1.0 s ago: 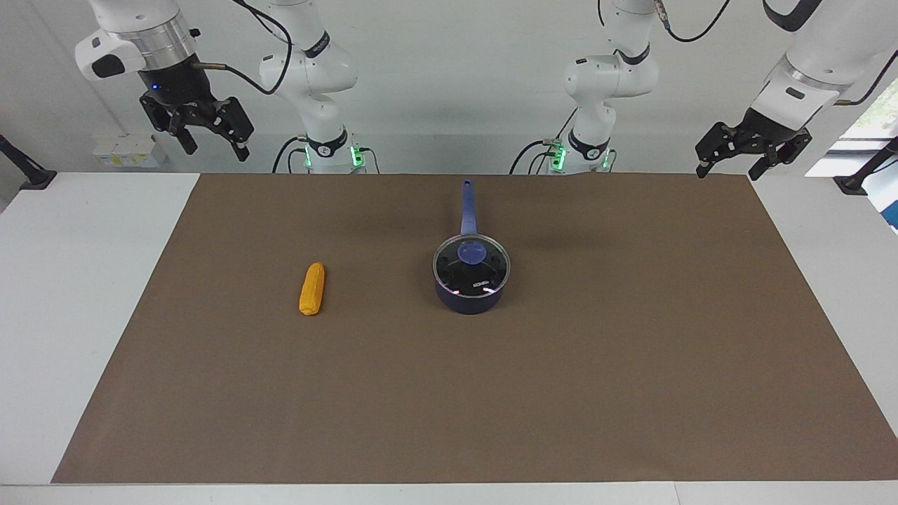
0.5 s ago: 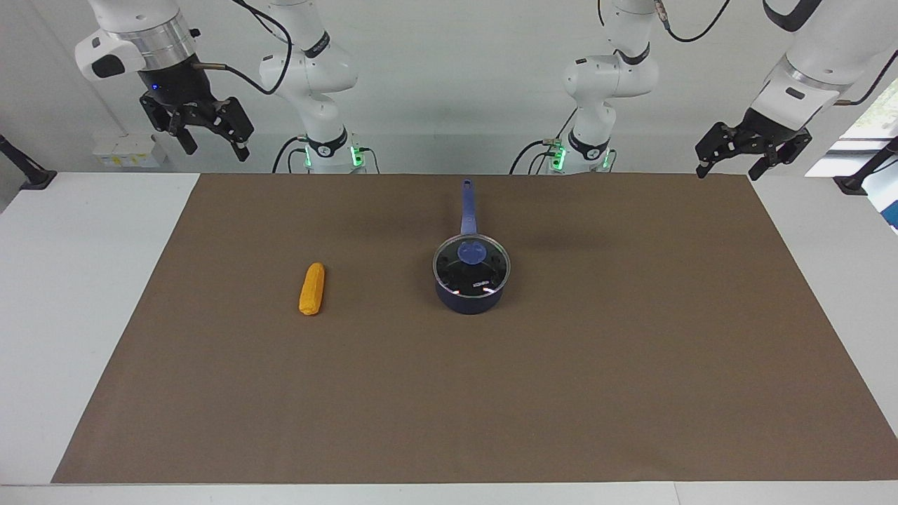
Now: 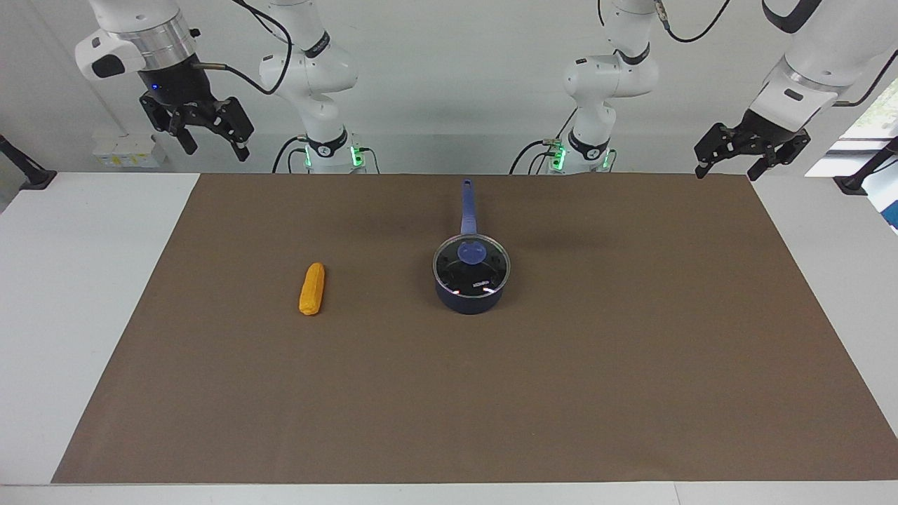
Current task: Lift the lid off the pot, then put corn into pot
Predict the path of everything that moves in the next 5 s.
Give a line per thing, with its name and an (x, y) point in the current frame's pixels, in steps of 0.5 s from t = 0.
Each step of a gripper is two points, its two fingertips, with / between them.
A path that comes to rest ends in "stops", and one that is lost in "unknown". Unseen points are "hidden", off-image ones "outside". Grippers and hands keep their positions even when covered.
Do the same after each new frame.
glass lid with blue knob: (471, 264) (471, 264) (471, 264) (471, 264) (471, 264) (471, 264) (471, 264) (471, 264) (471, 264) (474, 262) (509, 259)
robot's left gripper: (700, 175)/(749, 177) (695, 175)/(745, 178) (695, 175)/(744, 178) (656, 185)/(705, 189) (581, 210)/(627, 211) (512, 230)/(556, 231) (460, 252)/(500, 252) (451, 257)/(491, 256) (456, 259)/(488, 258) (460, 258)/(487, 257) (493, 248)/(522, 245)
robot's right gripper: (194, 150)/(242, 157) (194, 150)/(242, 157) (194, 150)/(242, 157) (194, 150)/(242, 157) (194, 150)/(242, 157) (190, 154)/(238, 161) (201, 208)/(245, 216) (239, 267)/(279, 275) (276, 289)/(315, 294) (293, 291)/(328, 294) (302, 294)/(316, 295)

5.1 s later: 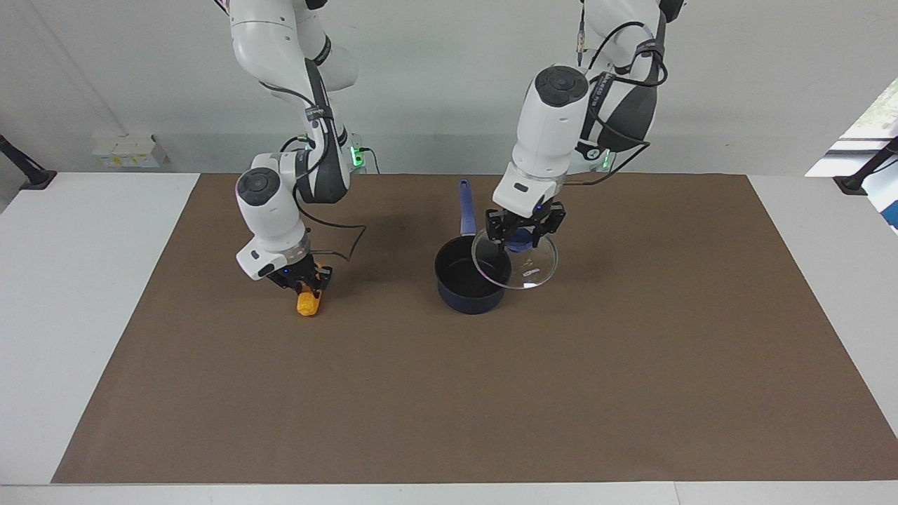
glass lid with blue knob: (515, 258) (538, 261) (625, 278) (661, 269) (666, 263) (657, 261) stops
yellow corn cob: (310, 290) (311, 290) (425, 254) (468, 255) (473, 265) (473, 272) (479, 278) stops
robot's left gripper: (502, 248)/(531, 245) (557, 264)/(586, 259) (618, 275)/(647, 272) (655, 265)/(683, 264) (657, 254)/(682, 255) (650, 255)/(679, 255) (656, 260)/(693, 261) (658, 256)/(699, 257) (676, 223)/(721, 225) (689, 194)/(736, 196) (687, 191)/(734, 193)
robot's right gripper: (302, 294)/(316, 295) (334, 283)/(349, 283) (423, 256)/(438, 256) (461, 261)/(476, 262) (469, 272)/(483, 273) (460, 271)/(479, 273) (448, 274)/(485, 278) (407, 260)/(446, 265) (316, 241)/(356, 249) (233, 212)/(275, 220) (199, 179)/(247, 189)

